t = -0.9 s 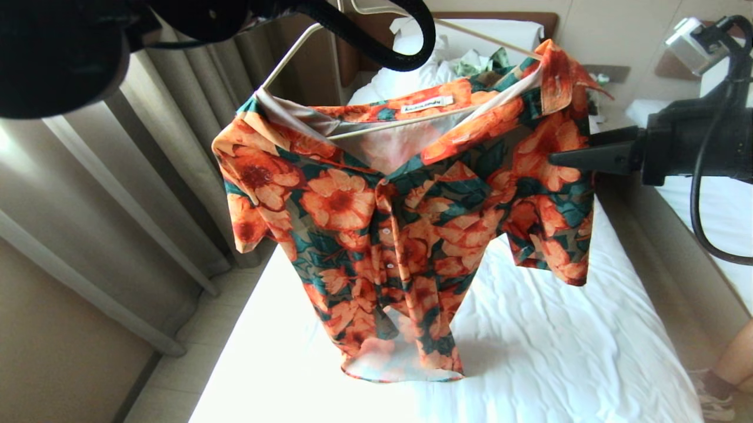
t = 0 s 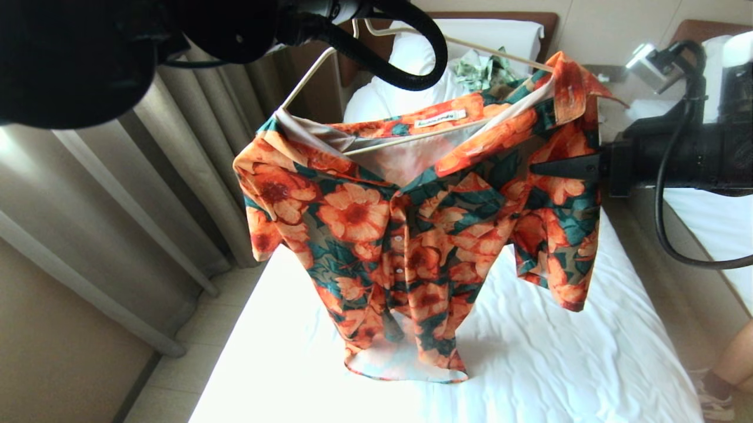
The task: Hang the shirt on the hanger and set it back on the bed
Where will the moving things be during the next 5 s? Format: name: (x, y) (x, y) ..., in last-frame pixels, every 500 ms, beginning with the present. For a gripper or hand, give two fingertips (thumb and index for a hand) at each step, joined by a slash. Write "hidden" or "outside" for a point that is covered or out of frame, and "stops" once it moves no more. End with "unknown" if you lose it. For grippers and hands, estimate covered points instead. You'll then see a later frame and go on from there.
orange floral shirt: (418, 219) (437, 225) (455, 231) (469, 241) (417, 288) (404, 301) stops
cream wire hanger: (400, 89) (404, 108) (408, 127) (412, 145) (414, 147) (421, 191) (408, 244) (386, 294) (379, 310) stops
robot's left gripper: outside (376, 2)/(382, 3) (359, 7)/(364, 7) (361, 11)/(367, 11) (363, 12)/(368, 13) (380, 67)/(385, 68) (368, 175)/(372, 176) (373, 231)/(375, 232) (378, 252)/(380, 254) (370, 253)/(391, 266) (370, 258)/(399, 275)
robot's right gripper: (531, 167)/(539, 162) (596, 157)/(596, 157) (632, 169)/(633, 169) (612, 183)/(617, 183) (609, 195)/(625, 194) (623, 197)/(624, 197) (645, 145)/(645, 145) (654, 124)/(654, 124) (670, 116)/(670, 117) stops

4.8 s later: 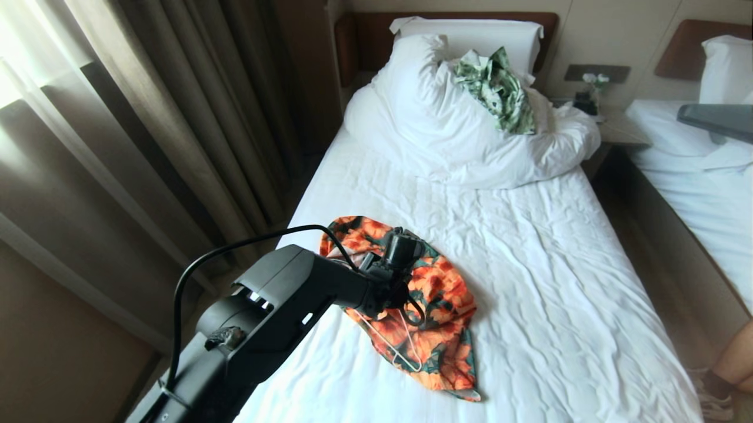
hand on the left: outside outside outside outside outside (540, 267)/(520, 244) (635, 231)/(623, 217) outside outside outside outside
robot's left gripper: (371, 255)/(398, 272) (373, 257)/(392, 265) (347, 230)/(348, 230) (213, 191)/(215, 191) outside outside outside (48, 404)/(49, 404) (29, 401)/(30, 401) (35, 417)/(37, 417) outside
robot's right gripper: (674, 114)/(674, 115) (672, 116)/(672, 117) (664, 179)/(664, 179) outside outside outside outside outside outside stops

